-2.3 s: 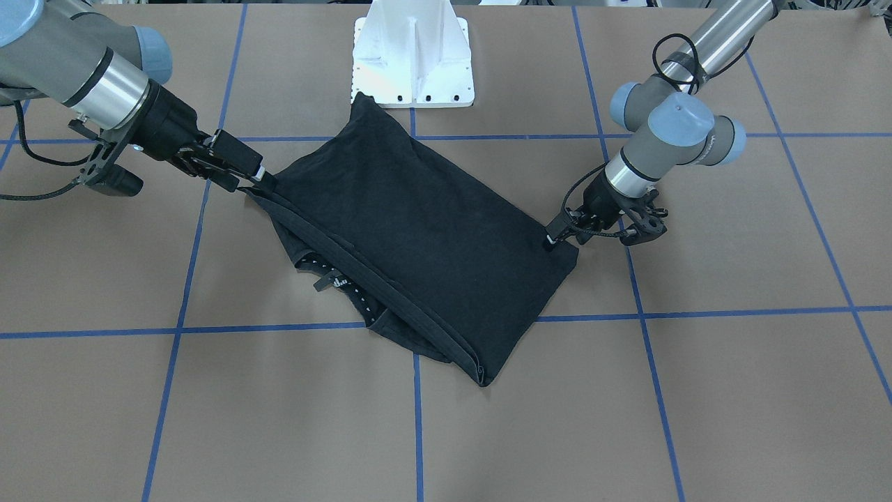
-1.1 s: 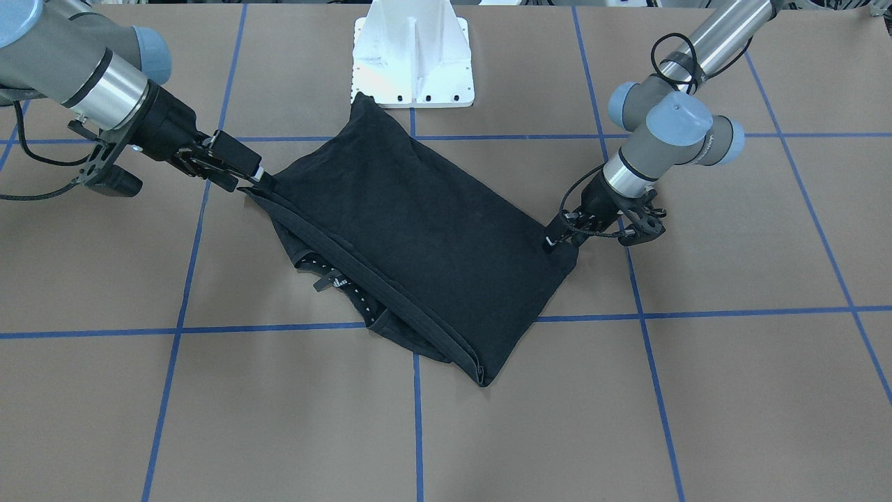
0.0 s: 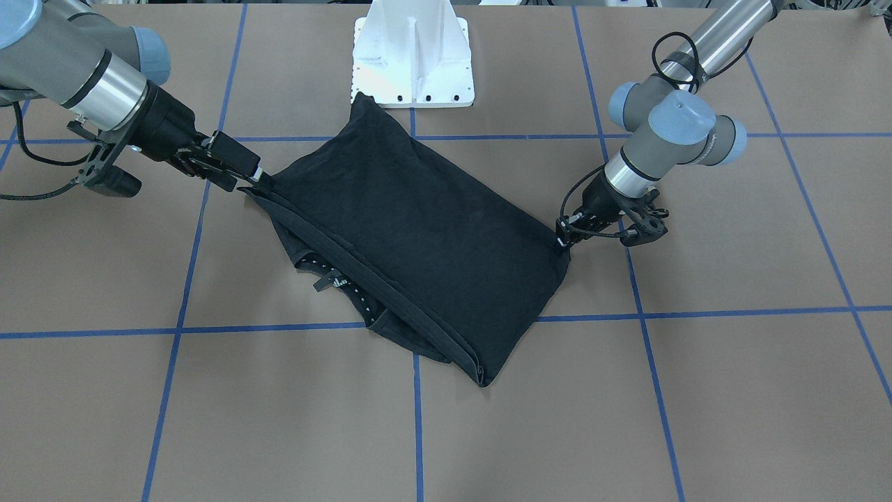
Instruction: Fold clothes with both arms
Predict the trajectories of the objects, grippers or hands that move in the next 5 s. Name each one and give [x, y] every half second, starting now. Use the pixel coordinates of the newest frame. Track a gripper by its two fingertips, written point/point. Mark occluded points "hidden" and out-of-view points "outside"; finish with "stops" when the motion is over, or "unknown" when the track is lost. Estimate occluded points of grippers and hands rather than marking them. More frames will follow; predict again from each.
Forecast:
black garment: [414, 240] [420, 257] [426, 274] [426, 294] [424, 306] [421, 311] [420, 314] [420, 315] [422, 316] stops
robot's left gripper: [556, 253]/[555, 253] [572, 272]/[571, 273] [563, 334]/[562, 334] [542, 384]/[541, 385] [517, 411]/[515, 412] [505, 416]/[503, 416] [499, 416]/[497, 417] [497, 415]/[494, 417] [530, 425]/[503, 437] [600, 441]/[551, 459] [606, 407]/[560, 420]
robot's right gripper: [271, 188]/[236, 187] [271, 188]/[235, 187] [271, 187]/[236, 186] [270, 186]/[235, 186] [269, 186]/[233, 185] [267, 185]/[232, 184] [264, 187]/[229, 185] [260, 186]/[225, 185] [259, 185]/[224, 184] [263, 186]/[227, 185] [297, 189]/[258, 193]

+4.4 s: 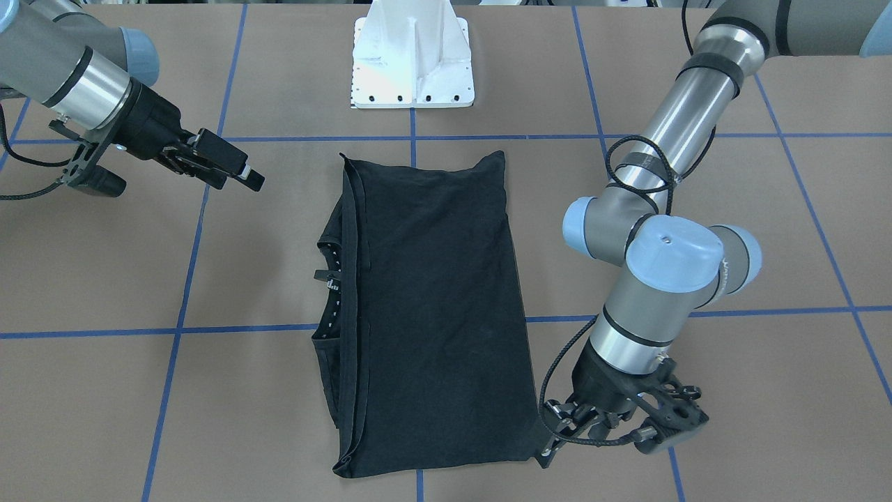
robot's left gripper: [593, 442]/[544, 461] [604, 414]/[557, 428] [611, 397]/[566, 409] [623, 385]/[580, 395] [629, 379]/[585, 389] [628, 379]/[585, 388] stops
robot's right gripper: [261, 186]/[226, 185] [286, 188]/[249, 190] [327, 193]/[280, 201] [351, 191]/[300, 197] [376, 163]/[327, 170] [376, 159]/[331, 168] [371, 163]/[327, 173] [366, 168]/[324, 177] [362, 174]/[319, 183] [354, 181]/[310, 188] [340, 188]/[296, 196]

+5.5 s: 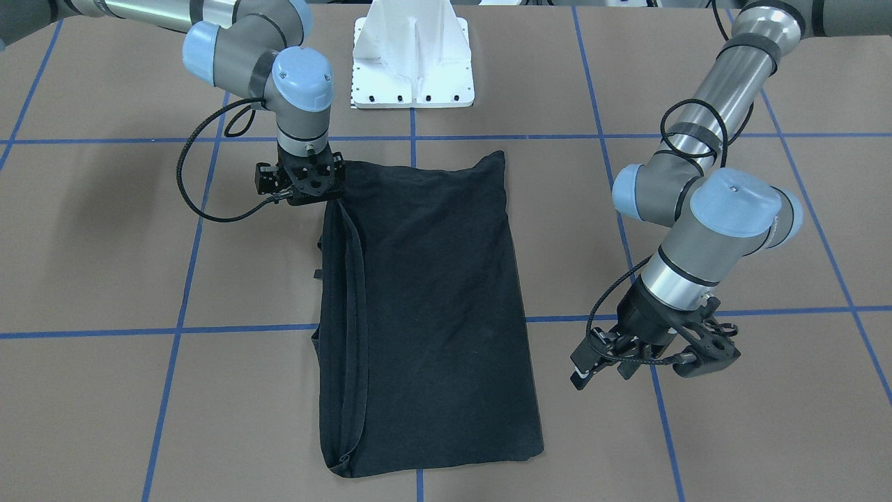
robot's left gripper: [621, 376]/[578, 385] [621, 376]/[578, 385] [621, 376]/[578, 385] [621, 376]/[578, 385] [620, 376]/[577, 384] [620, 376]/[577, 384] [619, 376]/[576, 384] [616, 375]/[573, 383] [614, 374]/[571, 383] [614, 374]/[571, 382] [608, 371]/[563, 375]
robot's right gripper: [324, 191]/[277, 199] [337, 184]/[288, 195] [377, 212]/[329, 223] [372, 250]/[324, 260] [364, 253]/[316, 262] [365, 243]/[318, 252] [353, 249]/[305, 256] [326, 260]/[276, 267] [302, 259]/[249, 267] [343, 257]/[289, 269] [371, 282]/[322, 295]

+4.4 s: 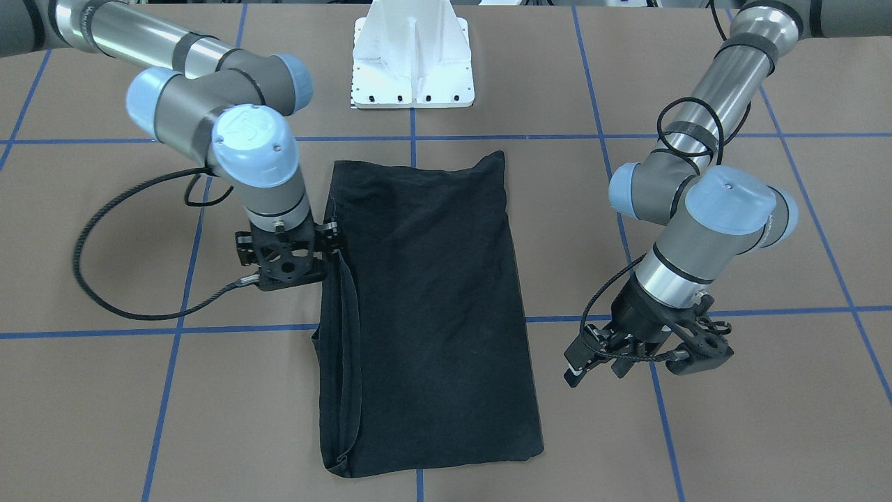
robot's left gripper: [615, 374]/[571, 382] [610, 372]/[565, 377] [600, 366]/[554, 367] [596, 365]/[550, 365] [593, 365]/[547, 365] [590, 364]/[543, 363] [582, 338]/[536, 332] [580, 276]/[539, 266] [546, 199]/[511, 191] [510, 169]/[477, 162] [502, 166]/[469, 160]
robot's right gripper: [328, 257]/[274, 267] [372, 276]/[322, 289] [358, 297]/[309, 308] [343, 308]/[292, 319] [320, 316]/[268, 328] [306, 321]/[250, 333] [330, 273]/[275, 282] [342, 210]/[292, 219] [342, 191]/[297, 200] stops

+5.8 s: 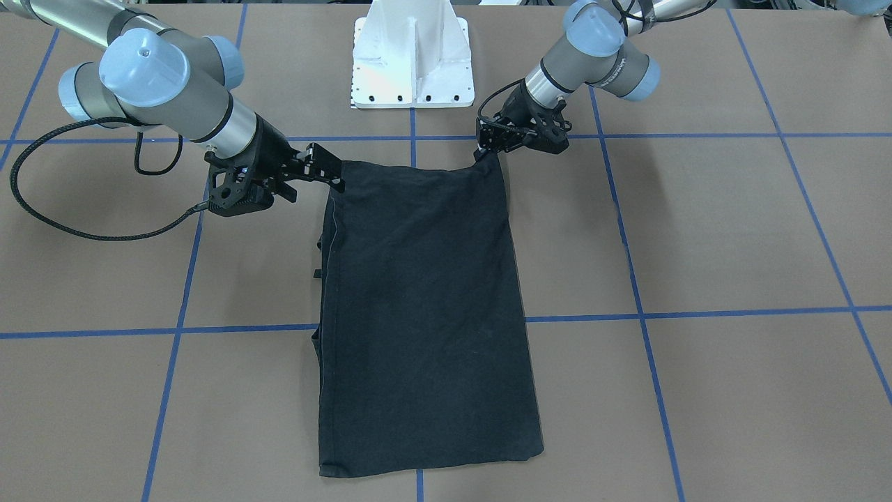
black garment: [424, 319] [424, 319] [424, 319] [424, 319] [424, 319] [424, 319] [424, 319] [424, 319] [424, 316] [423, 308] [423, 299]
robot's right gripper: [341, 188]/[297, 197] [339, 182]/[296, 188] [360, 170]/[319, 169] [367, 166]/[327, 164] [362, 170]/[322, 165] [364, 170]/[326, 165] [361, 172]/[332, 168] [361, 172]/[334, 169] [353, 172]/[343, 171] [354, 170]/[354, 170] [357, 150]/[356, 150]

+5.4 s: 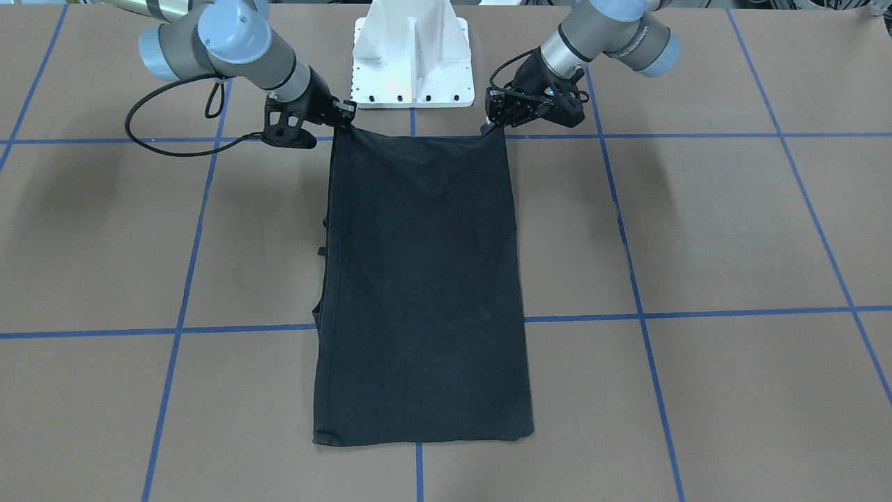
black garment: [422, 293] [419, 279] [415, 265] [416, 287] [417, 304] [417, 314] [417, 324] [416, 332] stops
robot's left gripper: [481, 137]/[480, 137] [478, 121]/[477, 120] [473, 113]/[472, 113] [489, 149]/[487, 148] [483, 245]/[482, 245] [511, 293]/[510, 293] [510, 335]/[508, 335] [515, 355]/[514, 355] [503, 369]/[501, 369] [514, 376]/[497, 380] [547, 378]/[509, 390]
robot's right gripper: [345, 128]/[345, 128] [334, 106]/[334, 106] [330, 115]/[329, 115] [318, 151]/[318, 151] [307, 215]/[307, 215] [319, 283]/[319, 283] [307, 318]/[307, 318] [308, 342]/[308, 342] [309, 348]/[309, 348] [305, 358]/[297, 353] [318, 366]/[277, 342]

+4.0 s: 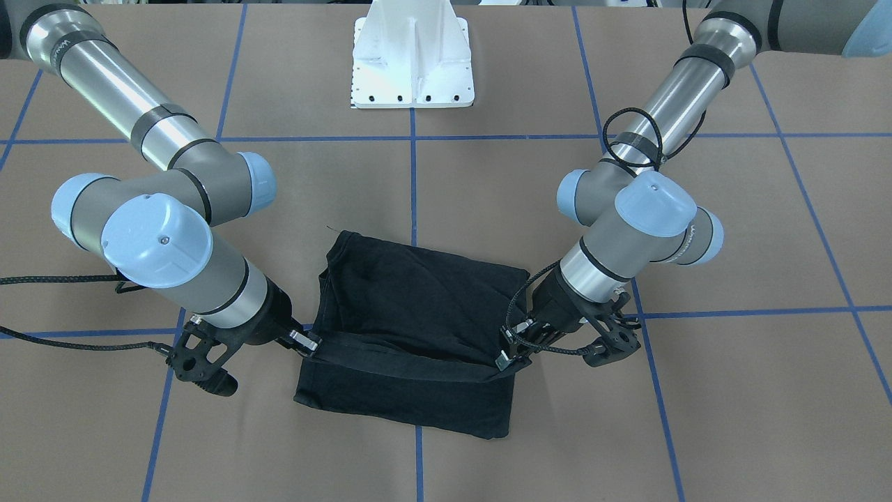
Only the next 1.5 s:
robot's left gripper: [502, 368]/[501, 368] [513, 376]/[497, 380] [546, 378]/[507, 390] [565, 374]/[527, 386]
robot's right gripper: [310, 348]/[309, 348] [306, 356]/[299, 353] [315, 368]/[276, 344] [363, 345]/[309, 339]

